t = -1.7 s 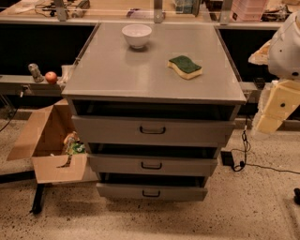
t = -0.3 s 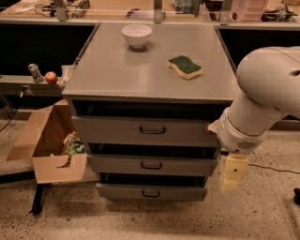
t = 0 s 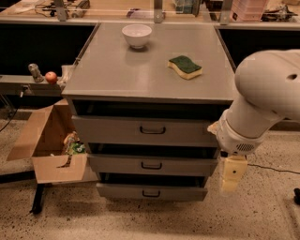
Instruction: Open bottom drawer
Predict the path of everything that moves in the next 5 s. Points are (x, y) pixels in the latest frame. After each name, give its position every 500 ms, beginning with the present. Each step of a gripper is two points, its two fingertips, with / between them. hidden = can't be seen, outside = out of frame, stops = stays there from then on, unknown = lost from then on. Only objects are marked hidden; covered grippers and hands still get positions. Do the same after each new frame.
robot gripper with yellow fingers: (208, 129)/(227, 193) (202, 140)/(219, 202) (195, 155)/(210, 213) (190, 166)/(202, 221) (187, 168)/(200, 222) (179, 177)/(191, 228) (174, 186)/(187, 232) (173, 190)/(186, 233) (175, 192)/(185, 233) (177, 191)/(185, 231) (177, 187)/(185, 226)

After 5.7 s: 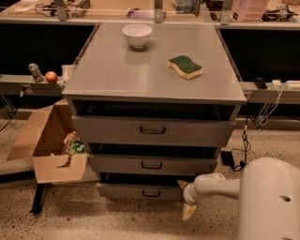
grey drawer with black handle: (152, 188) (152, 188) (152, 188) (152, 191) (151, 197) stops
robot gripper with yellow fingers: (178, 181)/(185, 220) (180, 181)/(184, 216) (178, 182)/(181, 213) (177, 189)/(178, 204) (177, 203)/(177, 213) (177, 205)/(177, 215) (177, 206)/(177, 216) (175, 201)/(176, 217) (175, 199)/(178, 222) (175, 199)/(181, 229) (175, 199)/(184, 236)

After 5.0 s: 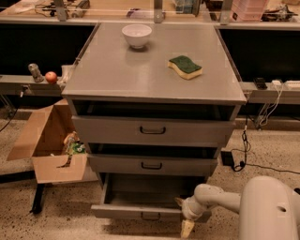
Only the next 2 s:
grey drawer with black handle: (151, 199) (151, 202) (151, 204) stops
robot gripper with yellow fingers: (175, 199)/(184, 236) (176, 207)/(181, 232) (176, 216)/(178, 229) (177, 219)/(178, 232) (176, 219)/(178, 232)

